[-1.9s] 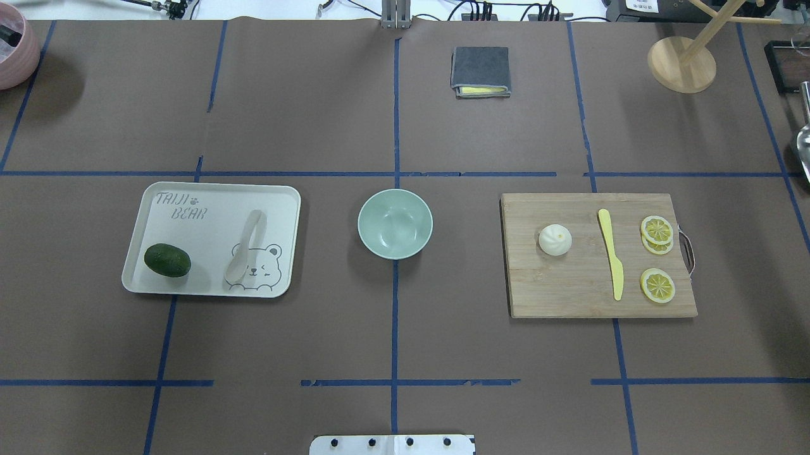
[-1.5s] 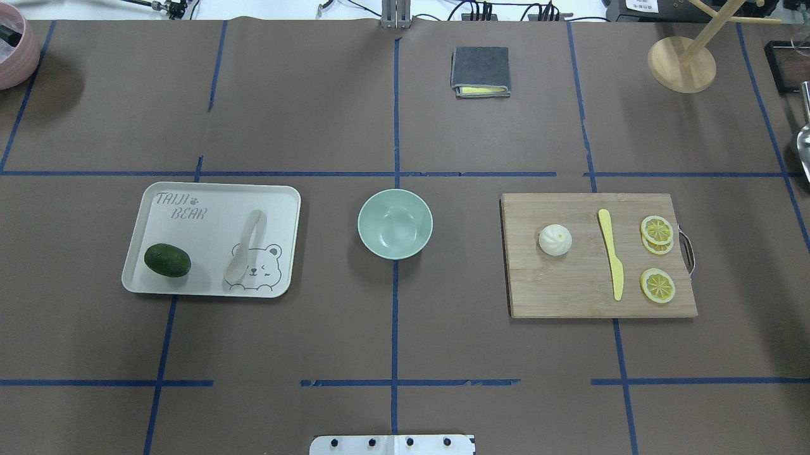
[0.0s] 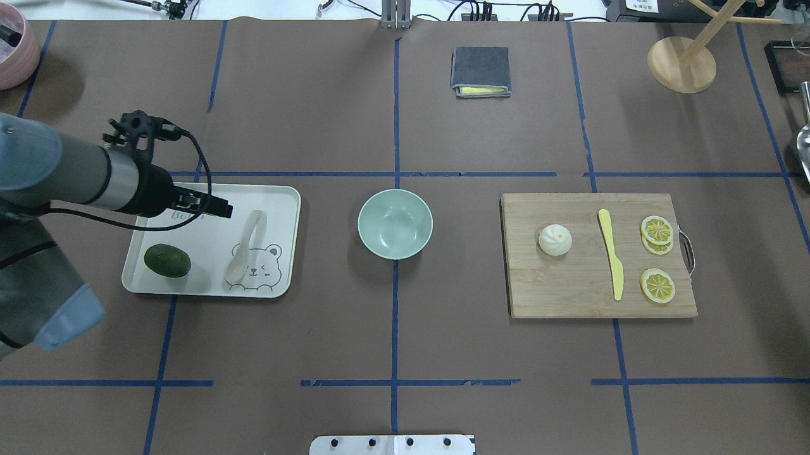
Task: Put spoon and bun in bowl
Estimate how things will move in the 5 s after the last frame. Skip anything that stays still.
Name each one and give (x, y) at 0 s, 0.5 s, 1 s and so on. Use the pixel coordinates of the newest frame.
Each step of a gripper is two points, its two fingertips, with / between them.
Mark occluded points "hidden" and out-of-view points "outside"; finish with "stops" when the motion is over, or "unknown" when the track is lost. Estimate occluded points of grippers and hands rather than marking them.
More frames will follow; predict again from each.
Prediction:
white ceramic spoon: (244, 249) (244, 249) (244, 249) (244, 249) (244, 249) (290, 234) (371, 219) (406, 220) stops
robot's left gripper: (191, 205)/(229, 213) (228, 215)/(267, 223) (231, 224)/(264, 231) (234, 228)/(263, 235) (246, 232)/(258, 235) (293, 219)/(300, 221) (378, 203)/(386, 205) (407, 197)/(417, 200) (386, 199)/(421, 210) (317, 192)/(358, 206) (219, 172)/(260, 195)
robot's right gripper: outside outside outside outside outside outside outside outside outside (744, 190)/(787, 193) (591, 198)/(636, 208)

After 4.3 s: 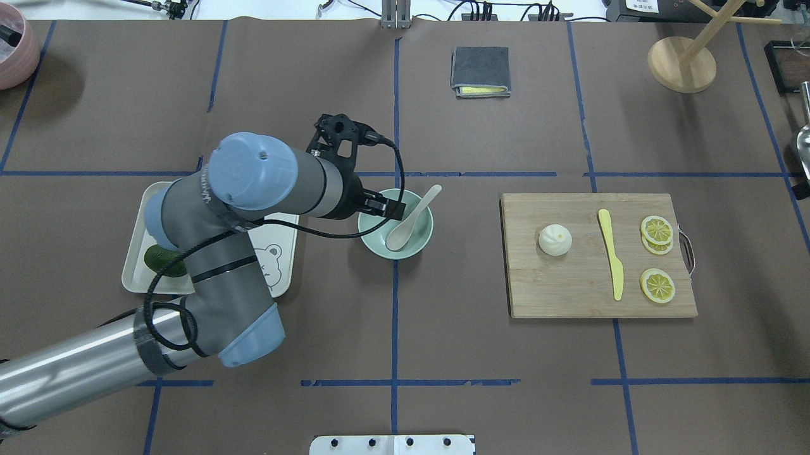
white steamed bun: (554, 239) (554, 239) (554, 239) (554, 239) (551, 242) (508, 232) (430, 212) (402, 212) (383, 225) stops
robot's left gripper: (354, 196)/(396, 209) (268, 182)/(308, 201) (182, 167)/(223, 190) (172, 165)/(213, 188) (172, 165)/(214, 188) (173, 165)/(215, 188) (173, 165)/(214, 189) (173, 166)/(214, 190) (172, 167)/(213, 190) (157, 171)/(198, 195) (81, 152)/(120, 181)
robot's right gripper: (796, 195)/outside (661, 186)/(705, 194) (549, 218)/(594, 227) (532, 235)/(577, 242) (543, 239)/(565, 243) (521, 234)/(527, 236) (427, 211)/(432, 213) (394, 203)/(402, 207) (383, 202)/(418, 222) (485, 189)/(530, 211) (680, 185)/(727, 189)

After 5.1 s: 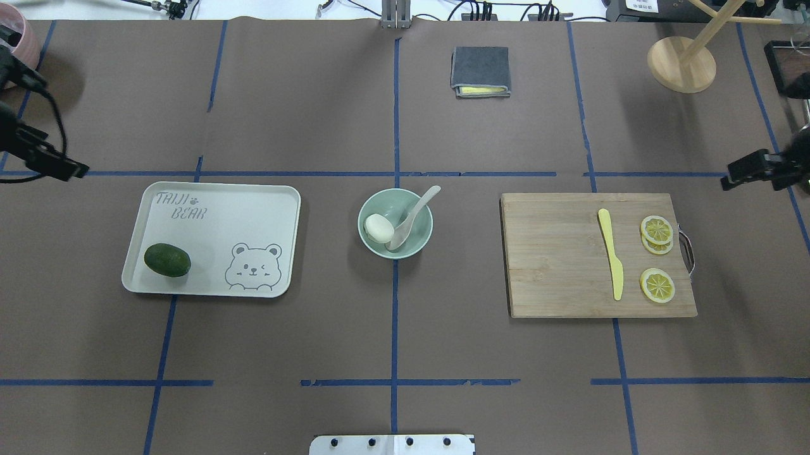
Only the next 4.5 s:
robot's left gripper: (41, 142)/(79, 172) outside outside outside outside outside outside outside outside outside
robot's right gripper: (726, 186)/(773, 186) outside outside outside outside outside stops

